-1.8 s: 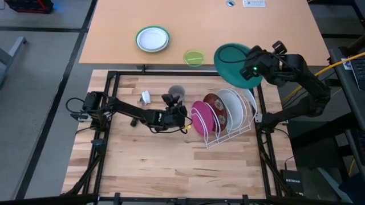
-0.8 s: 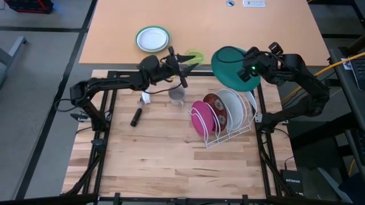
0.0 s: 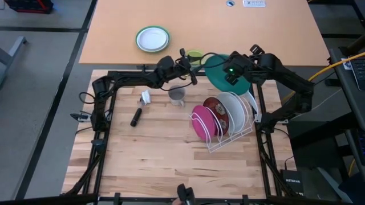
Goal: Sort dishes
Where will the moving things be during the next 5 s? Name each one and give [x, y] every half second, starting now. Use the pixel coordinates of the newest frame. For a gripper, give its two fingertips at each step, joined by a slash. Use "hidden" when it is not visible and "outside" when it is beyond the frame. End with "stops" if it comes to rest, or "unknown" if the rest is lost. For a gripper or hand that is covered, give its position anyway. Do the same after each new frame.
dark green plate: [228, 75] [225, 76] [225, 76] [225, 76] [225, 76] [227, 79] [230, 93] [230, 103] [224, 108] [220, 112] [217, 115]
white wire dish rack: [223, 122] [224, 124] [224, 124] [224, 125] [224, 125] [224, 125] [223, 125] [220, 125] [212, 127] [206, 128] [204, 128]
pink plate: [203, 122] [203, 124] [203, 125] [203, 125] [203, 126] [203, 126] [202, 127] [200, 127] [191, 128] [185, 128] [182, 128]
red floral plate: [216, 117] [215, 118] [215, 119] [215, 119] [216, 120] [216, 120] [215, 120] [212, 121] [205, 124] [199, 126] [196, 126]
white plate: [230, 113] [230, 114] [230, 115] [230, 115] [230, 116] [230, 116] [229, 116] [227, 117] [218, 120] [212, 121] [209, 121]
pale blue plate: [249, 103] [248, 104] [248, 104] [248, 105] [248, 105] [248, 105] [247, 105] [245, 107] [237, 110] [230, 112] [227, 113]
robot's left gripper: [204, 58]/[206, 64] [207, 57]/[209, 63] [209, 62]/[209, 63] [210, 61]/[210, 61] [210, 61]/[210, 61] [213, 64]/[213, 64] [219, 78]/[219, 78] [222, 85]/[222, 86] [220, 92]/[220, 93] [217, 98]/[217, 99] [218, 97]/[216, 100]
robot's right gripper: [238, 61]/[238, 61] [234, 64]/[235, 63] [231, 65]/[232, 65] [228, 69]/[231, 64] [226, 68]/[230, 62] [221, 68]/[224, 61] [212, 62]/[215, 55] [210, 62]/[214, 55] [206, 67]/[209, 60] stops

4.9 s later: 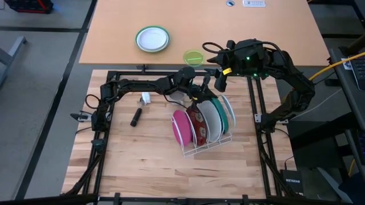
robot's left gripper: [217, 98]/[216, 99] [219, 98]/[217, 103] [200, 80]/[199, 87] [165, 91]/[162, 96] [156, 95]/[154, 99] [152, 95]/[153, 100] [141, 97]/[142, 102] [139, 99]/[141, 104] stops
robot's right gripper: [205, 69]/[208, 61] [206, 69]/[208, 62] [238, 64]/[241, 55] [247, 83]/[250, 76] [236, 104]/[238, 98] [232, 113]/[233, 106] [237, 111]/[239, 104] [235, 109]/[237, 103] [233, 109]/[235, 104] [231, 115]/[232, 109] [230, 116]/[232, 111]

